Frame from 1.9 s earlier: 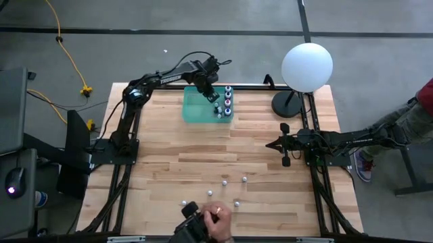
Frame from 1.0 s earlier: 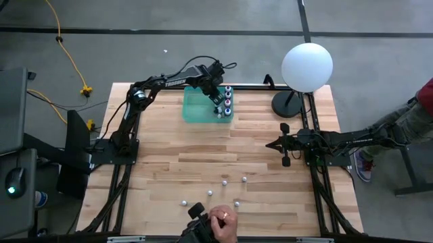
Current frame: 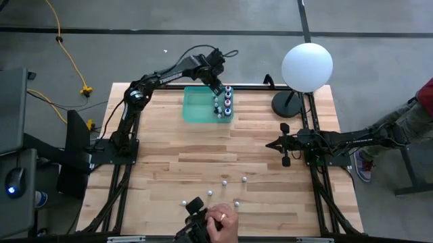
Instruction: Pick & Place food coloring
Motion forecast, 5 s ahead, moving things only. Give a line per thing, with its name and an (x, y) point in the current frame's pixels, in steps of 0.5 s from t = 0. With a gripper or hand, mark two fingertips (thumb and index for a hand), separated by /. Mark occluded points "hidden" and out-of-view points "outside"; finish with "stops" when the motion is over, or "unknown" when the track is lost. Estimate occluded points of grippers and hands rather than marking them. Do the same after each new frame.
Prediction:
left gripper: (214, 92)/(221, 88) (214, 89)/(223, 87) (212, 117)/(220, 117) (206, 131)/(214, 132) (209, 142)/(217, 143) (221, 156)/(229, 158) (233, 170)/(241, 173) (237, 173)/(244, 176) (240, 176)/(248, 179) stops

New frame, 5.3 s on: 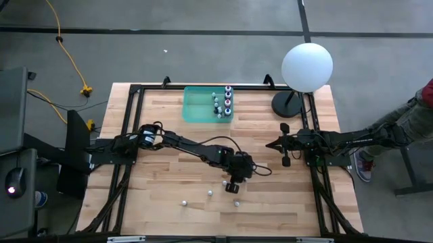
left gripper: (242, 178)/(246, 179) (244, 171)/(248, 172) (240, 153)/(244, 153) (227, 131)/(231, 129) (205, 118)/(208, 115) (206, 116)/(210, 114) (208, 115)/(211, 112) (209, 114)/(212, 111) (208, 115)/(213, 111) stops

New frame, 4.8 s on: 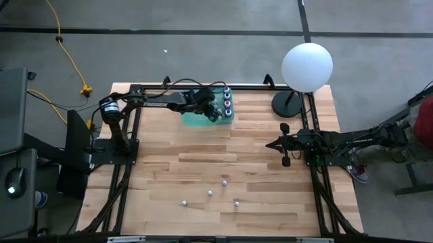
left gripper: (208, 115)/(213, 111) (202, 115)/(208, 110) (200, 142)/(207, 142) (194, 163)/(201, 166) (188, 174)/(194, 178) (182, 183)/(188, 187) (177, 191)/(182, 197) (178, 196)/(183, 201) (181, 199)/(185, 204) stops

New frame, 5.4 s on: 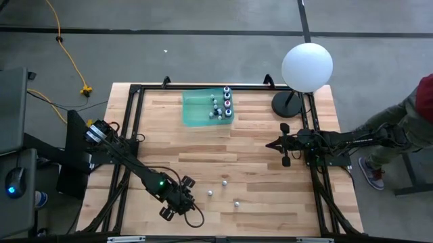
left gripper: (183, 200)/(185, 204) (183, 199)/(186, 202) (185, 185)/(188, 188) (191, 149)/(196, 149) (192, 112)/(196, 109) (201, 105)/(204, 103) (206, 109)/(210, 106) (209, 111)/(212, 108) (210, 112)/(213, 109) (209, 112)/(214, 108) (206, 105)/(212, 101)

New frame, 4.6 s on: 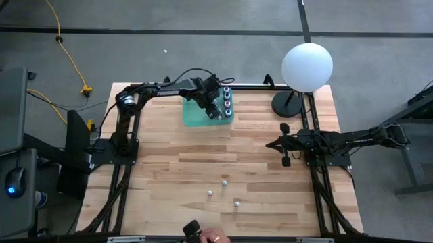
left gripper: (209, 112)/(214, 108) (206, 103)/(212, 99) (208, 123)/(214, 121) (210, 142)/(217, 143) (212, 159)/(220, 162) (215, 166)/(222, 170) (218, 173)/(224, 178) (221, 179)/(226, 184) stops
human hand: (202, 238)/(200, 237) (193, 242)/(189, 242) outside outside outside outside outside outside outside outside outside

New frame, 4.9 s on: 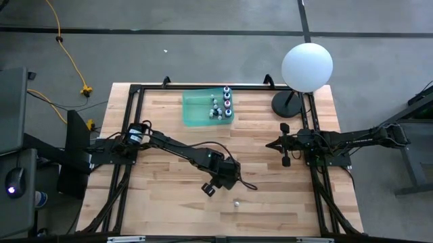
left gripper: (223, 181)/(226, 184) (223, 178)/(226, 181) (219, 166)/(223, 168) (206, 143)/(210, 144) (193, 121)/(197, 120) (191, 105)/(195, 103) (197, 99)/(201, 97) (203, 102)/(207, 100) (205, 104)/(209, 102) stops
human hand: outside outside outside outside outside outside (181, 238)/(178, 236) (194, 232)/(190, 231) (197, 231)/(194, 230) (198, 233)/(195, 231) (200, 234)/(196, 233)

